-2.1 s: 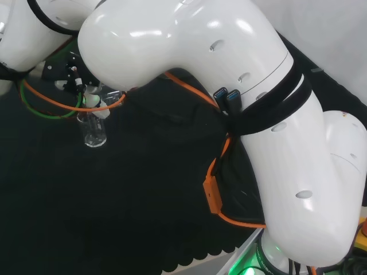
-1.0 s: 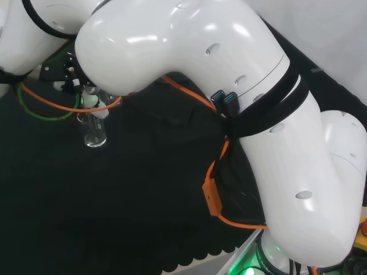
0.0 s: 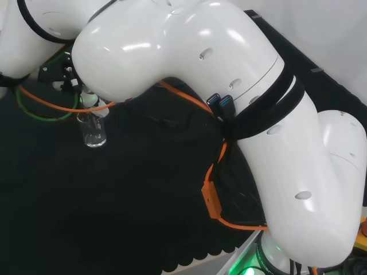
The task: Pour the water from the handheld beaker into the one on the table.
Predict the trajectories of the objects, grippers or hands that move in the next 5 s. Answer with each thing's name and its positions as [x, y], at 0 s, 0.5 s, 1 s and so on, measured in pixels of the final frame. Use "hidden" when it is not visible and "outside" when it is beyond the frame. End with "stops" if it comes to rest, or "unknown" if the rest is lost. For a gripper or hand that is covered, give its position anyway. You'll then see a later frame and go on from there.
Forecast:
clear glass beaker: [101, 99] [102, 98] [103, 97] [103, 97] [103, 97] [102, 97] [102, 97] [103, 97] [103, 97] [106, 92] [108, 87]
robot's hand: [99, 99] [101, 98] [101, 98] [102, 97] [103, 98] [102, 98] [100, 98] [101, 98] [101, 97] [101, 93] [107, 86]

